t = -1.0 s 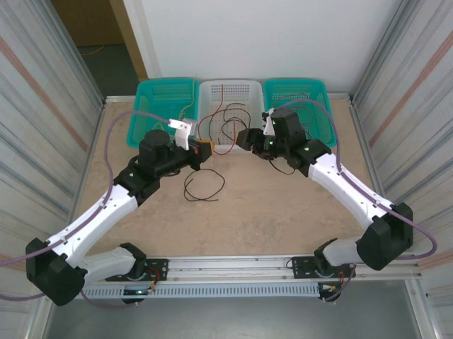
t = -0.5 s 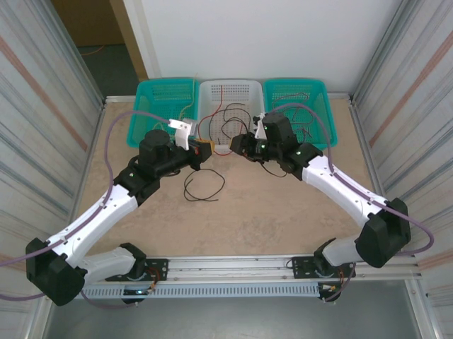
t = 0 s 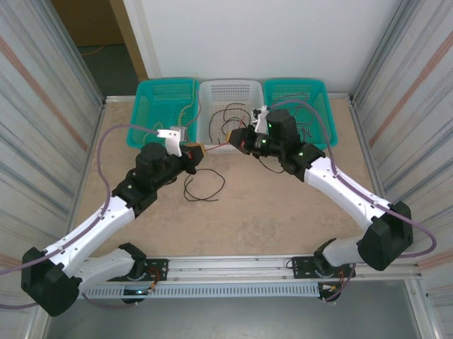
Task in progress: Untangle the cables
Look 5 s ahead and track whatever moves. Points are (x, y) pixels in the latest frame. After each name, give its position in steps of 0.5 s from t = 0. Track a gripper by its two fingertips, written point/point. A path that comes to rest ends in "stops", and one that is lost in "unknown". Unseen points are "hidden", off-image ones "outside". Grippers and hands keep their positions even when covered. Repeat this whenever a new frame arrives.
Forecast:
red cable: (212, 128) (217, 126) (228, 125) (263, 123) (290, 122) stops
black cable: (203, 186) (203, 186) (203, 186) (203, 186) (203, 186) (203, 186) (203, 186) (203, 186) (204, 185) (207, 174) (211, 160)
robot's left gripper: (202, 146)/(203, 146) (212, 146)/(212, 146) (185, 148)/(201, 146) (171, 163)/(191, 162) (174, 178)/(190, 177) (176, 192)/(190, 192) (184, 191)/(190, 191) (184, 190)/(191, 190) (191, 186)/(191, 186) (200, 154)/(201, 154) (204, 149)/(204, 149)
robot's right gripper: (227, 137)/(228, 138) (222, 124)/(222, 124) (244, 113)/(244, 114) (299, 85)/(300, 85) (300, 103)/(310, 113) (280, 123)/(295, 130) (248, 162)/(261, 164) (245, 155)/(256, 156) (247, 151)/(260, 152) (228, 154)/(244, 155) (211, 160)/(222, 159)

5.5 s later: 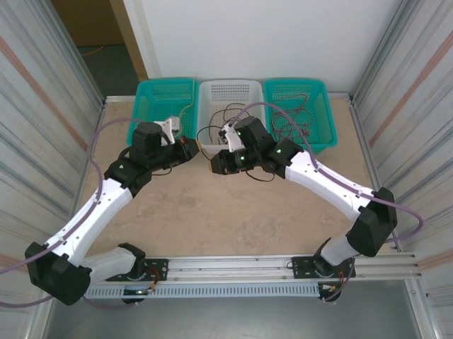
black cable: (214, 146) (216, 154) (217, 163) (214, 171) (208, 171) (203, 166) (198, 161) (199, 142) (208, 134) (220, 130) (231, 125)
robot's left gripper: (200, 146)/(200, 146) (200, 146)/(200, 145) (192, 147)/(203, 142) (206, 156)/(212, 153) (208, 155)/(208, 155) (197, 140)/(197, 140) (185, 134)/(185, 134) (186, 118)/(187, 118) (210, 75)/(214, 75) (194, 102)/(216, 100) (118, 172)/(143, 170)
robot's right gripper: (210, 167)/(212, 167) (212, 166)/(213, 166) (218, 172)/(219, 172) (216, 181)/(217, 180) (213, 186)/(214, 186) (195, 197)/(195, 197) (183, 190)/(184, 189) (232, 151)/(249, 149) (273, 152)/(292, 156) (301, 151)/(326, 161) (312, 164)/(336, 171)

